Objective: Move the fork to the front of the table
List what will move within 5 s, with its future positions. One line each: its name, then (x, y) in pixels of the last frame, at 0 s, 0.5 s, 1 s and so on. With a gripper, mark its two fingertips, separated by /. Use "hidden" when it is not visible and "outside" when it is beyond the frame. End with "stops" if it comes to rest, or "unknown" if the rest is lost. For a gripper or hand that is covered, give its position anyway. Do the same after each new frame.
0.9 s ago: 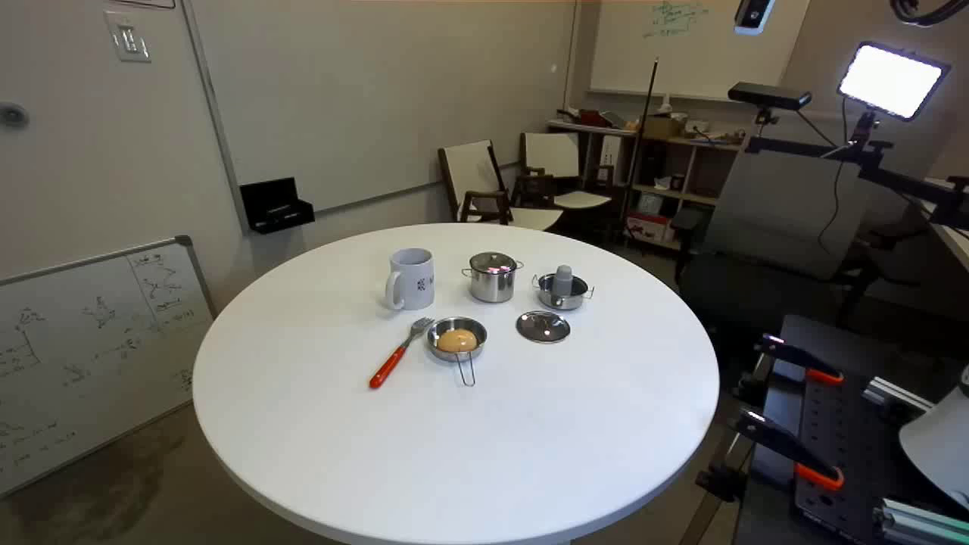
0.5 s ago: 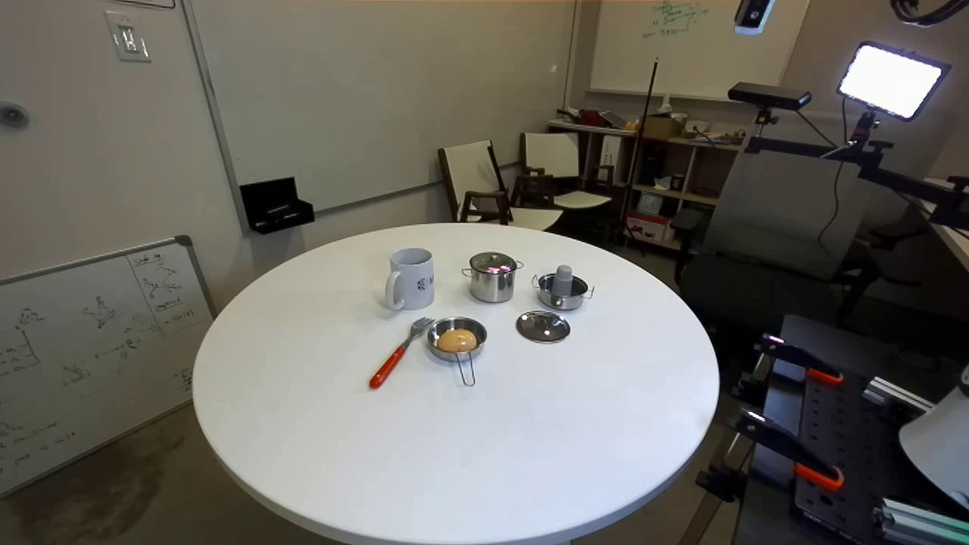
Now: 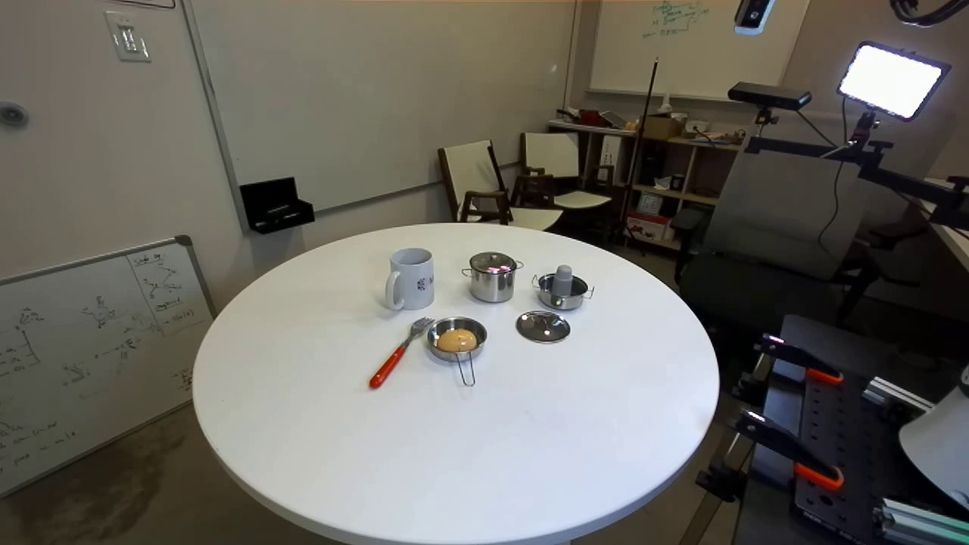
gripper: (741, 22)/(740, 34) (689, 35)/(698, 50) (551, 86)/(564, 110) (439, 170)/(466, 200) (394, 226)/(433, 251) (395, 237)/(436, 261) (394, 294)/(439, 317) (374, 315)/(420, 333) (357, 341)/(404, 355) (355, 350)/(401, 365) (367, 362)/(406, 374)

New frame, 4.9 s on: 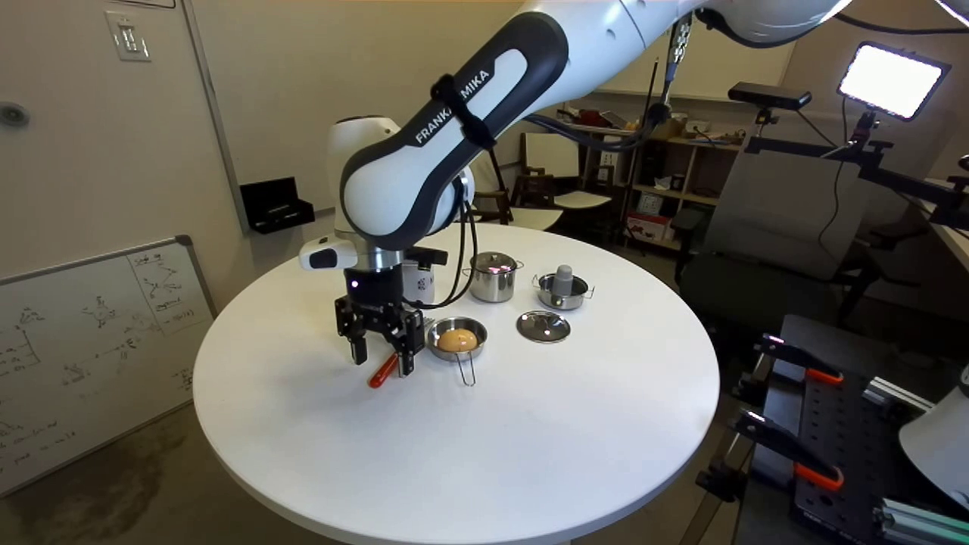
fork with red handle: (401, 351) (403, 348) (404, 335) (403, 308) (416, 280) (472, 279) (554, 316) (618, 338) (616, 344) (607, 361) (599, 390)
gripper: (364, 359)/(406, 372) (383, 371)/(399, 376) (387, 368)/(397, 371) (379, 327)/(388, 330) (386, 295)/(393, 300) (430, 288)/(434, 295) (502, 324)/(504, 332) (562, 333)/(561, 342) (574, 320)/(571, 328) (555, 334)/(551, 341) (548, 372)/(543, 379)

